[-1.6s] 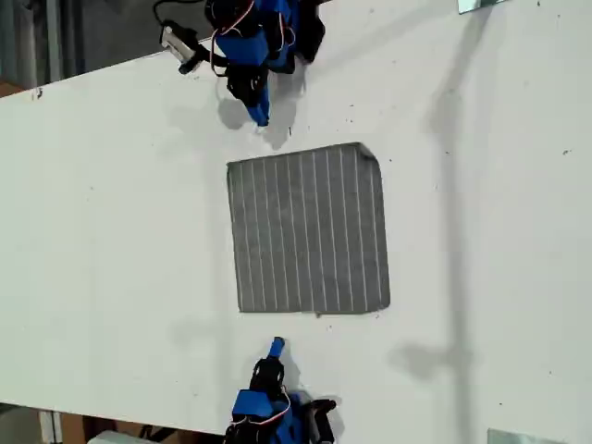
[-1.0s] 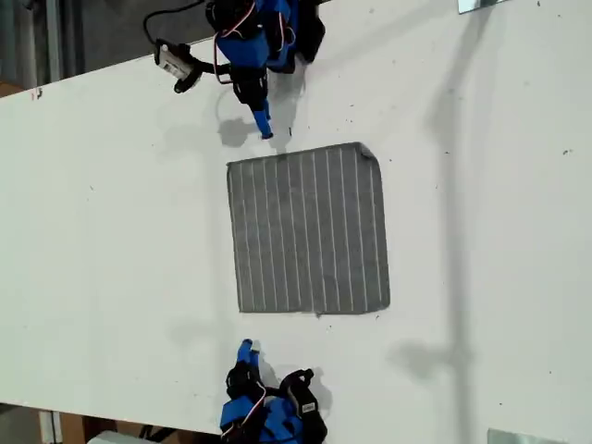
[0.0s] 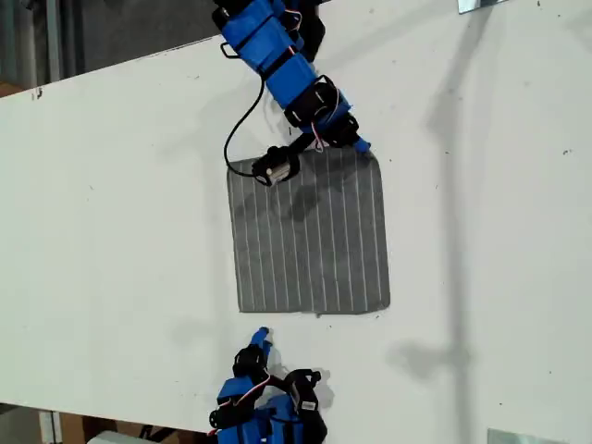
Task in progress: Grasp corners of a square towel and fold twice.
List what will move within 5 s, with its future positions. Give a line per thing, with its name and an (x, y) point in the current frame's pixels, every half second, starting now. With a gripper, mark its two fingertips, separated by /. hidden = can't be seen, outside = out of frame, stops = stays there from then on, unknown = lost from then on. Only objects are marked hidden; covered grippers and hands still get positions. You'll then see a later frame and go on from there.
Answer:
gray striped towel: (309, 231) (309, 232) (310, 232) (310, 232) (310, 232) (309, 232) (308, 233) (307, 235) (288, 236) (272, 235) (262, 236)
robot's left gripper: (265, 335)/(264, 327) (266, 335)/(265, 328) (270, 336)/(270, 330) (323, 319)/(326, 308) (363, 316)/(370, 303) (383, 308)/(390, 296) (385, 305)/(385, 304) (375, 293)/(375, 292) (294, 302)/(294, 302) (249, 309)/(249, 309) (240, 312)/(240, 312)
robot's right gripper: (344, 132)/(329, 114) (356, 144)/(340, 128) (363, 157)/(362, 157) (362, 158)/(361, 158) (361, 156)/(360, 156) (361, 156)/(360, 155) (362, 157)/(361, 156) (349, 159)/(349, 159) (291, 175)/(290, 175) (234, 180)/(234, 179) (230, 180)/(230, 179)

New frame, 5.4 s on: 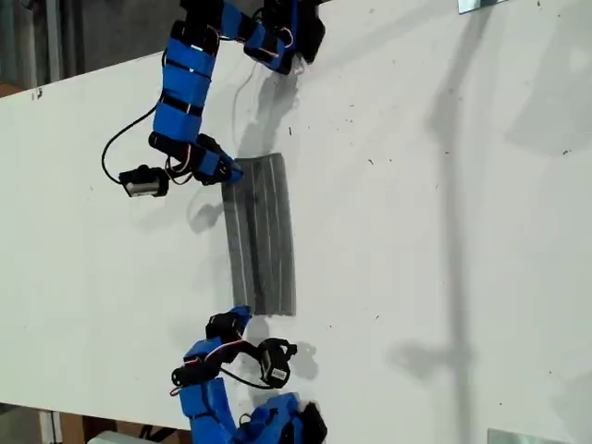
gray striped towel: (260, 236) (266, 235) (267, 235) (267, 235) (266, 233) (260, 214) (257, 193) (256, 218) (253, 226) stops
robot's left gripper: (247, 311)/(247, 310) (271, 310)/(271, 310) (287, 306)/(288, 305) (286, 311)/(288, 298) (278, 328)/(278, 317) (279, 342)/(277, 332) (273, 343)/(270, 334) (255, 347)/(253, 338) (254, 348)/(251, 339) (254, 348)/(251, 339) (264, 344)/(261, 335)
robot's right gripper: (237, 174)/(237, 173) (264, 170)/(263, 170) (273, 164)/(272, 163) (264, 155)/(254, 130) (255, 148)/(246, 118) (254, 136)/(254, 135) (241, 136)/(241, 136) (224, 210)/(224, 210) (232, 234)/(232, 232) (205, 220)/(201, 210) (278, 153)/(278, 145)

